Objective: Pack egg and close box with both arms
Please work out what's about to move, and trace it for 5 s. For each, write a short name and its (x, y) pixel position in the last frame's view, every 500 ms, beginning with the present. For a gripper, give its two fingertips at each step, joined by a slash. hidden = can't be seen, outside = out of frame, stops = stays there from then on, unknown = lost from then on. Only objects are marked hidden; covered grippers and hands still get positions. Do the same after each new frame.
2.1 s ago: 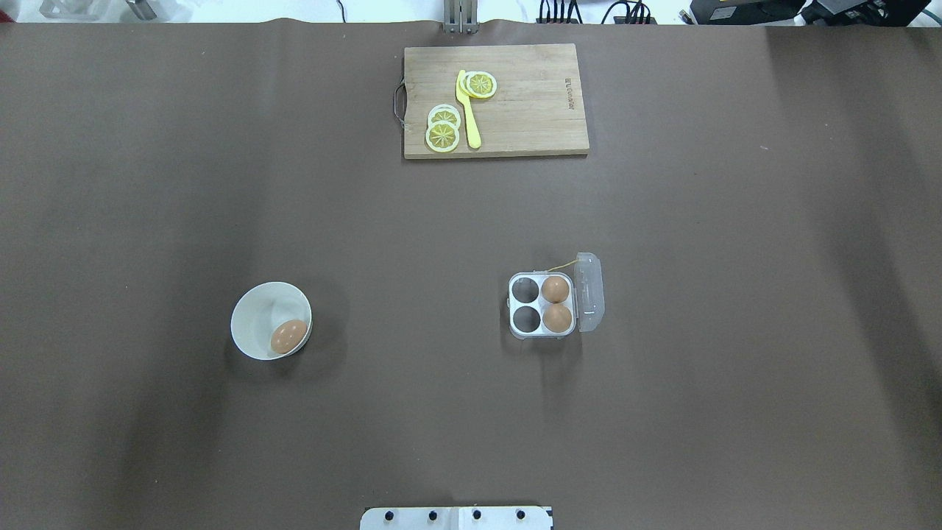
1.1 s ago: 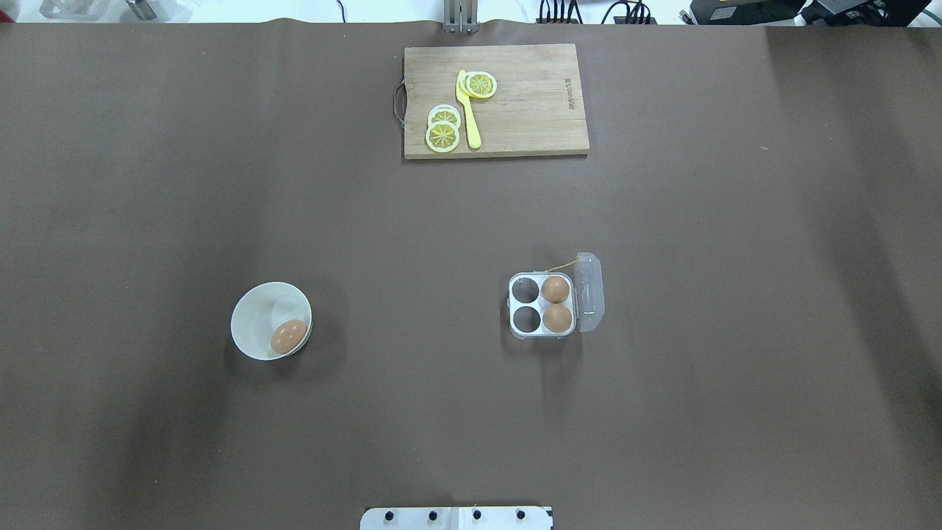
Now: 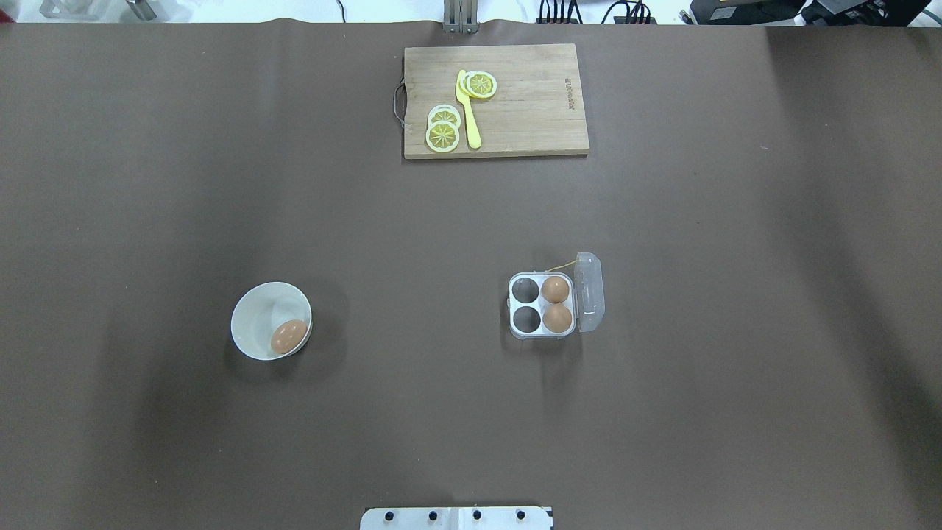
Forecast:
robot's left gripper: outside outside outside (94, 183)/(117, 214) (206, 247)/(228, 285) (255, 289)/(273, 321) (272, 313)/(290, 340) (281, 320)/(301, 347) (278, 318)/(298, 344) (275, 315)/(294, 340) (284, 315)/(303, 338)

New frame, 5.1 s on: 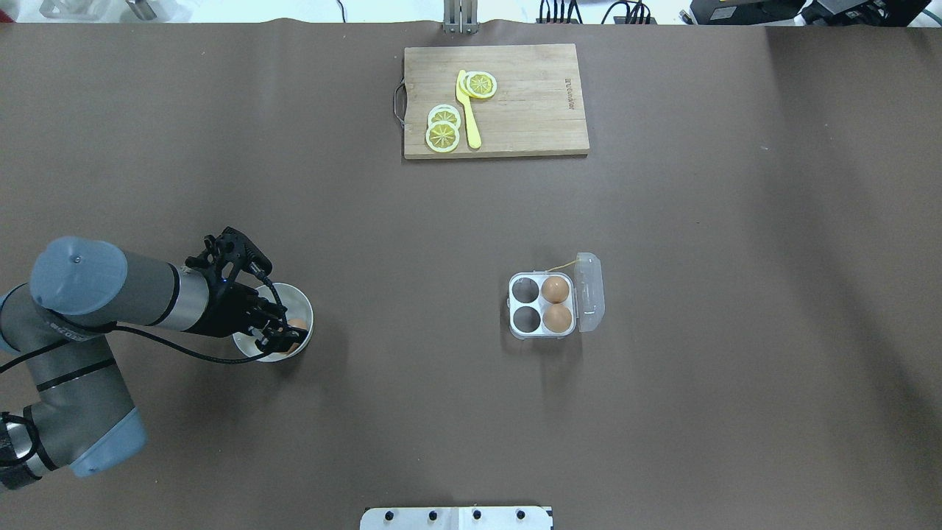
brown egg: (290, 336) (290, 342) (288, 344) hidden hidden (267, 322) (269, 324) (276, 308) (321, 273) (384, 248) (446, 260)
robot's left gripper: (286, 314)/(306, 336) (293, 312)/(311, 332) (289, 311)/(309, 333) (280, 313)/(301, 336) (274, 313)/(297, 338) (266, 317)/(287, 341) (267, 323)/(282, 341) (274, 310)/(290, 330) (312, 270)/(328, 290) (386, 238)/(401, 261) (457, 254)/(473, 279)

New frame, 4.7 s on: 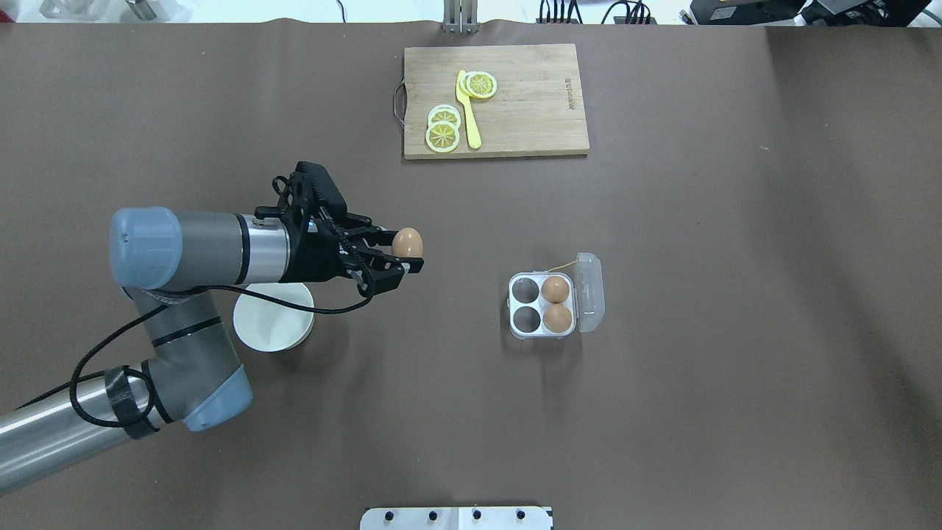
brown egg: (408, 244) (465, 268) (499, 290) (520, 297) (529, 297) (533, 297) (531, 302) (528, 311) (527, 319) hidden (527, 319)
robot's left gripper: (410, 240)/(425, 263) (474, 262)/(491, 288) (497, 280)/(514, 306) (518, 288)/(536, 315) (531, 286)/(550, 312) (532, 286)/(550, 312) (530, 287)/(549, 313) (527, 285)/(548, 316) (529, 284)/(551, 316) (539, 258)/(560, 284) (472, 189)/(496, 212)

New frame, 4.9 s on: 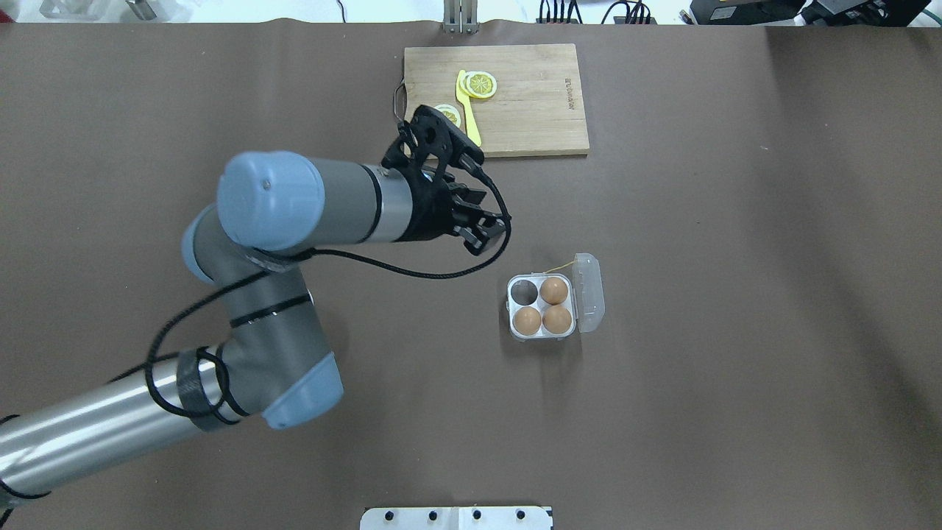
brown egg: (527, 319) (527, 319) (527, 319) (527, 319) (500, 325) (448, 327) (418, 311) stops
clear plastic egg box: (555, 300) (555, 300) (555, 300) (555, 300) (530, 306) (480, 312) (447, 302) (437, 300) stops
robot's left gripper: (487, 198)/(511, 221) (312, 118)/(337, 134) (87, 49)/(123, 74) outside outside outside outside outside outside outside outside
robot's right gripper: outside (923, 182)/outside (812, 182)/(865, 190) (711, 200)/(760, 214) (587, 245)/(620, 257) (500, 258)/(519, 266) (485, 252)/(502, 259) (502, 256)/(502, 256) (548, 235)/(548, 235) (659, 178)/(671, 179) (802, 165)/(853, 157)

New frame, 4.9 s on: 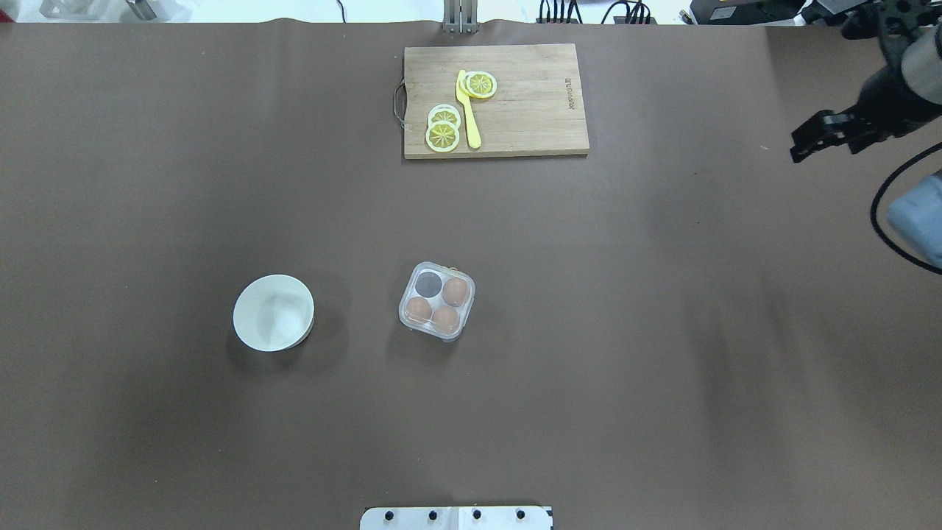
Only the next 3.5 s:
robot's right gripper: (779, 164)/(824, 158) outside outside outside outside outside outside outside

